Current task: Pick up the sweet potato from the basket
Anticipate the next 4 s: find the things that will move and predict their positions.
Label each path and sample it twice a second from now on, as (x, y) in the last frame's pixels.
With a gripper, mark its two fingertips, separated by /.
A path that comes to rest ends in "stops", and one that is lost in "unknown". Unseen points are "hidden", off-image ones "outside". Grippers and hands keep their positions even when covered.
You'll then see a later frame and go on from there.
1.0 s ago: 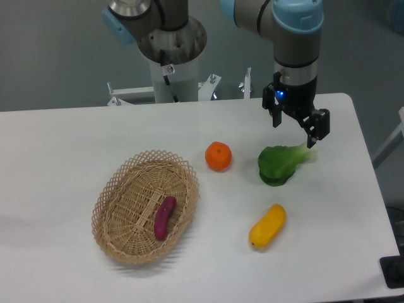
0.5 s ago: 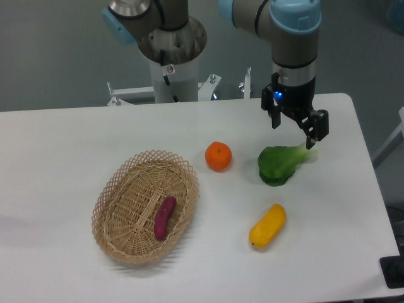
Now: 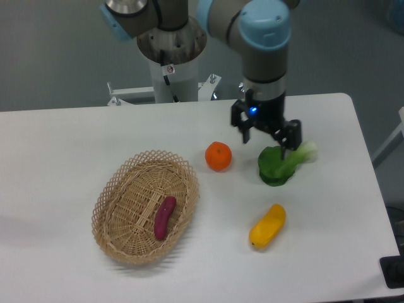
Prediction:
purple sweet potato: (164, 218) (164, 218) (164, 218) (164, 218) (164, 218) (164, 218) (187, 215) (210, 212) (223, 210)
gripper: (287, 154)/(252, 139) (224, 182)/(188, 170) (183, 202)/(152, 188) (173, 214)/(144, 200) (175, 216)/(146, 202) (175, 217)/(150, 204) (167, 214)/(161, 211) (188, 214)/(182, 212) (261, 191)/(255, 188)

